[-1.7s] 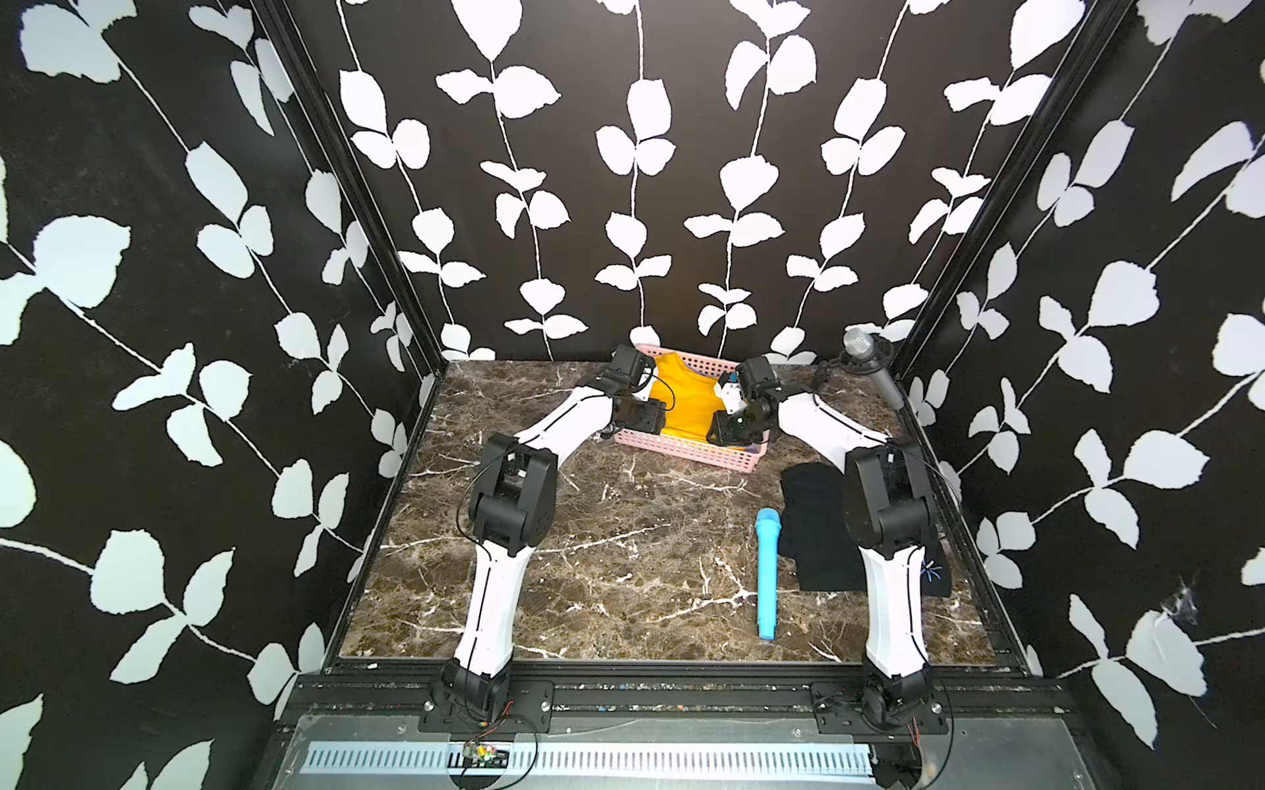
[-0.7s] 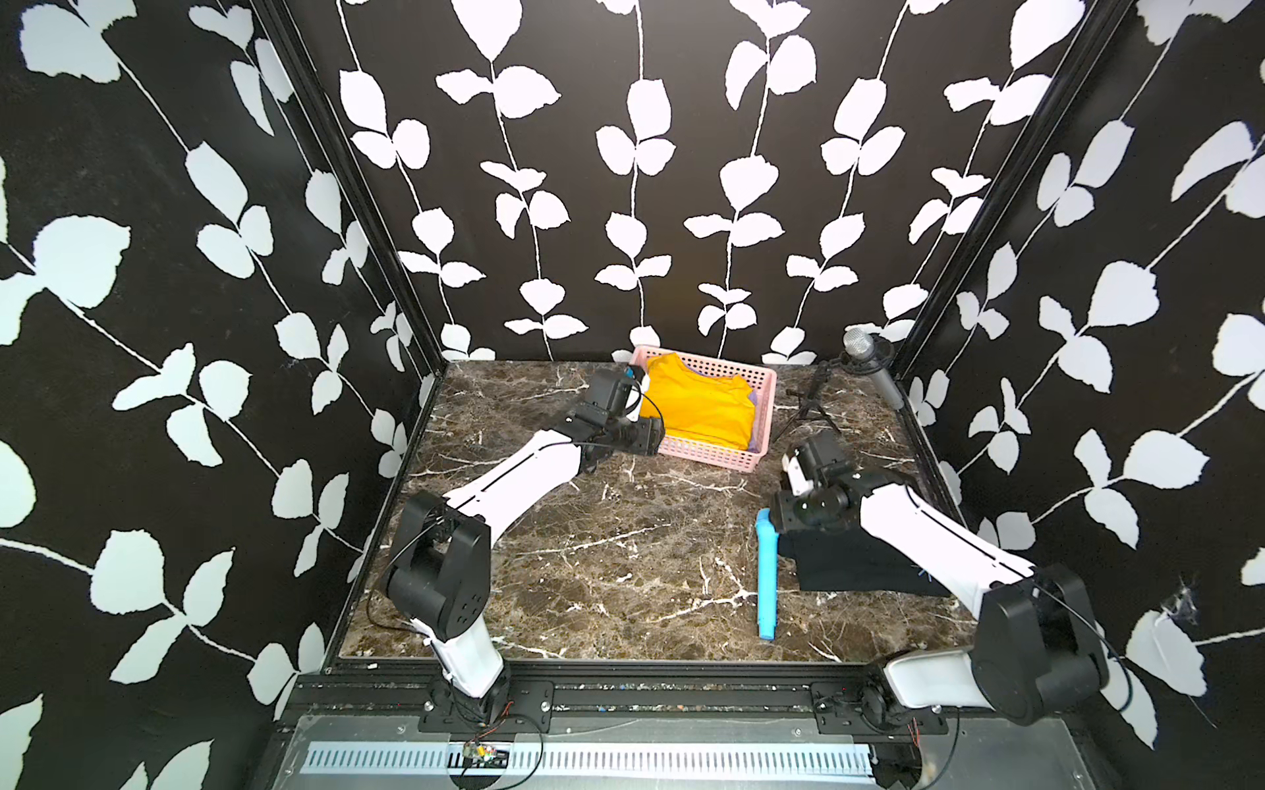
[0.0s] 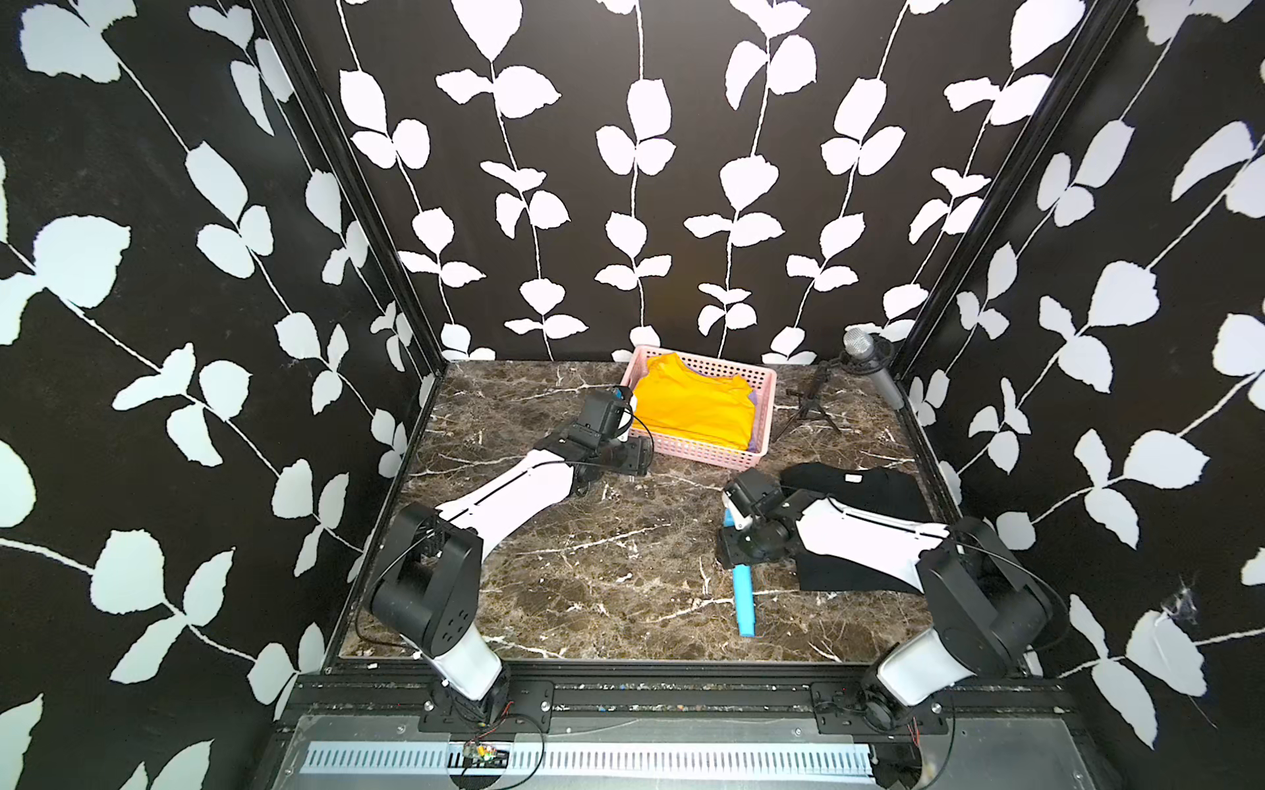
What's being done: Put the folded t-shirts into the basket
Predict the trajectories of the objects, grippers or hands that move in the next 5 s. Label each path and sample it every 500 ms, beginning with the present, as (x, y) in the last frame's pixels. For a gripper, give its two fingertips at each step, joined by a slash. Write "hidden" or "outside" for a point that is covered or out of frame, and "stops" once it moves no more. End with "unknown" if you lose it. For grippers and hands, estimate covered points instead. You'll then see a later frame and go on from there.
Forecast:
black folded t-shirt: (862, 529) (862, 529) (862, 529) (859, 529) (829, 533) (807, 535) stops
robot's left gripper: (620, 447)/(649, 452) (615, 445)/(645, 450) (615, 448)/(645, 454) (618, 457)/(647, 462) (617, 468)/(647, 472) (647, 476)/(676, 482) (712, 477)/(740, 487) (723, 480)/(749, 490) (735, 485)/(752, 490) (747, 490)/(752, 491) (755, 492)/(757, 492)
robot's right gripper: (717, 556)/(744, 553) (702, 551)/(730, 546) (725, 513)/(758, 512) (783, 531)/(812, 532) (765, 534)/(782, 537) (734, 533)/(761, 537) (813, 485)/(846, 499) (844, 476)/(879, 491) (836, 478)/(868, 493) (835, 484)/(863, 496) (841, 486)/(845, 488)

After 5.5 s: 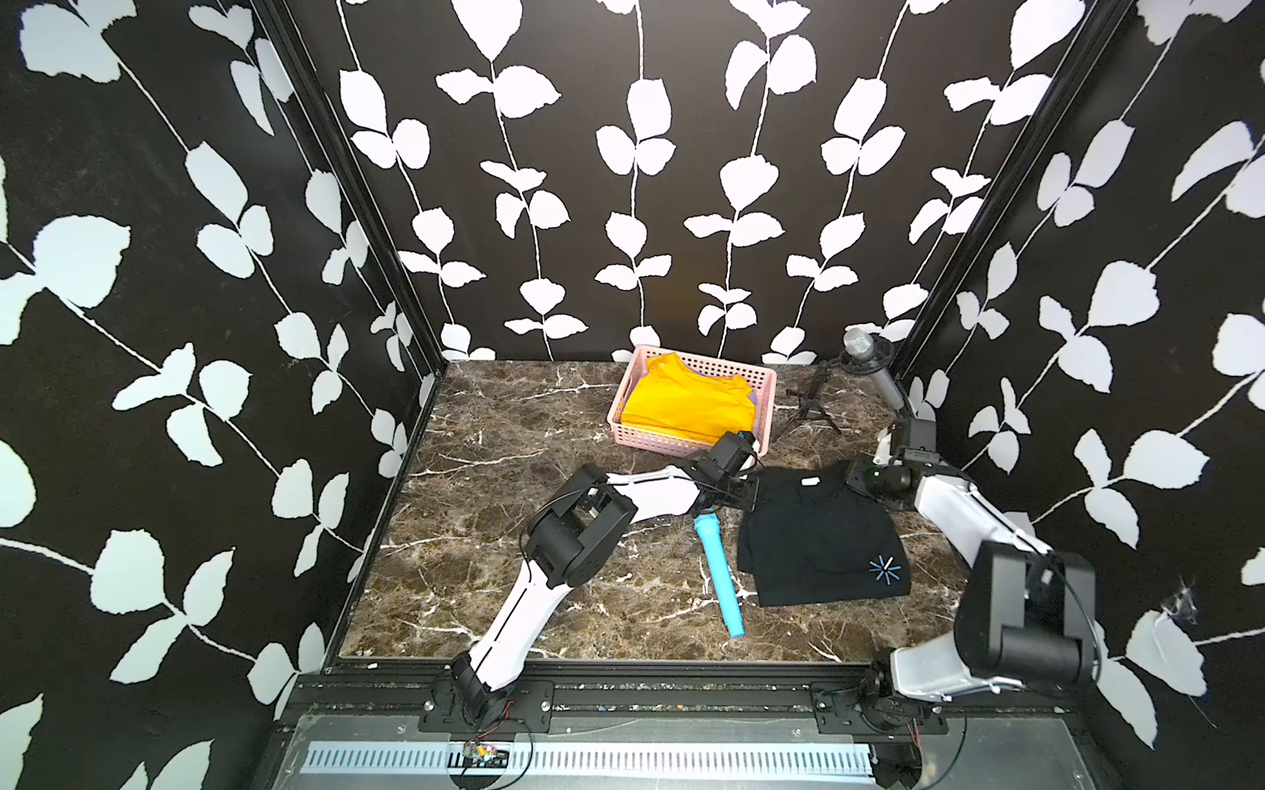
black folded t-shirt: (820, 535) (796, 487) (748, 440) (692, 407) stops
robot's left gripper: (759, 494)/(761, 494) (773, 442)/(776, 442) (704, 395)/(706, 396) (631, 363)/(633, 363) (639, 350)/(641, 350) (647, 354)/(649, 354) (649, 359)/(651, 359) (646, 365)/(650, 366) (632, 361)/(649, 364) (647, 369)/(667, 374) (646, 384)/(665, 389)
robot's right gripper: (849, 476)/(852, 478) (847, 442)/(851, 444) (796, 405)/(799, 407) (730, 371)/(734, 372) (726, 359)/(729, 360) (739, 364)/(743, 365) (740, 363)/(743, 364) (738, 368)/(750, 370) (748, 361)/(774, 364) (730, 359)/(756, 363) (718, 379)/(737, 382)

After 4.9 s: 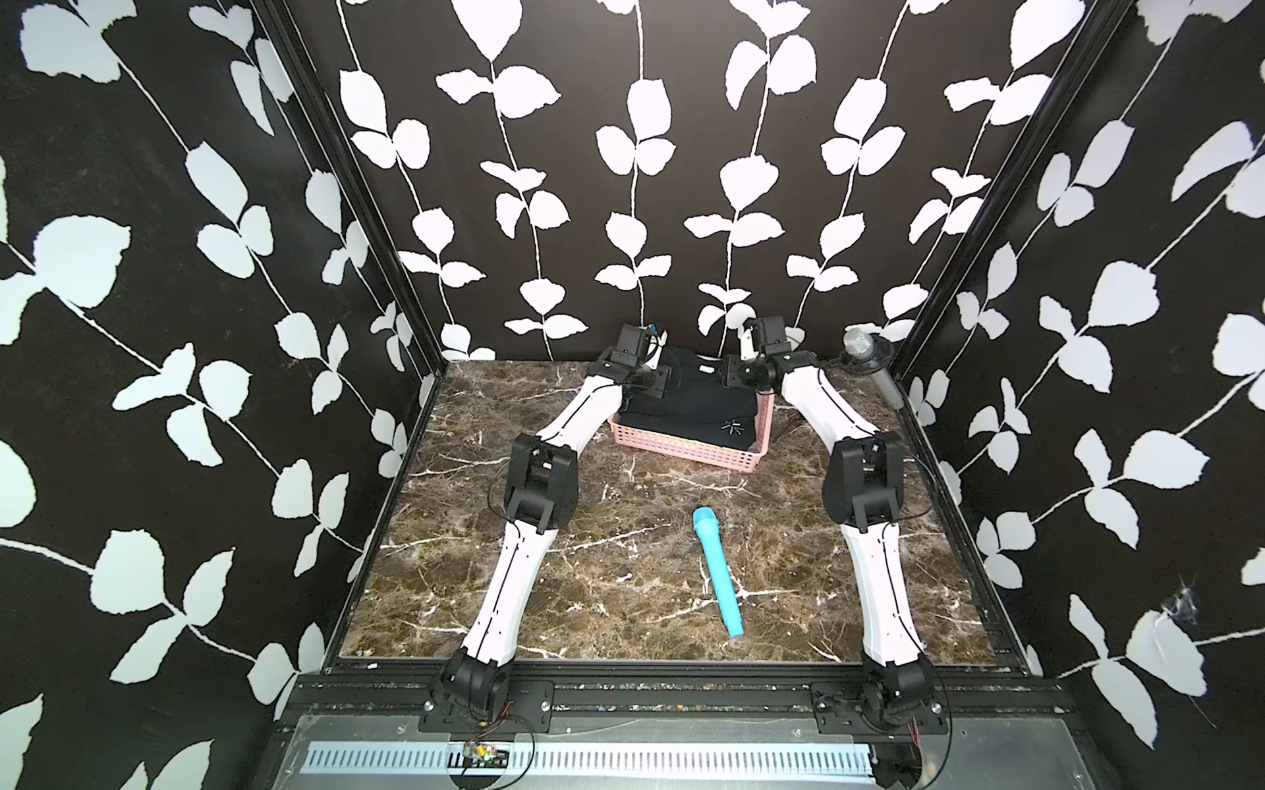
robot's left gripper: (650, 375)/(669, 380) (643, 388)/(663, 393) (639, 385)/(660, 391) (634, 412)/(655, 419) (633, 415)/(654, 423) (608, 397)/(636, 407) (520, 438)/(568, 446) (487, 464)/(534, 466) stops
robot's right gripper: (718, 372)/(737, 375) (723, 377)/(744, 383) (717, 388)/(738, 390) (712, 432)/(726, 433) (721, 424)/(742, 424) (764, 405)/(800, 403) (834, 452)/(887, 458) (849, 486)/(899, 495) (839, 472)/(888, 482) (832, 470)/(880, 479) (817, 468)/(863, 470)

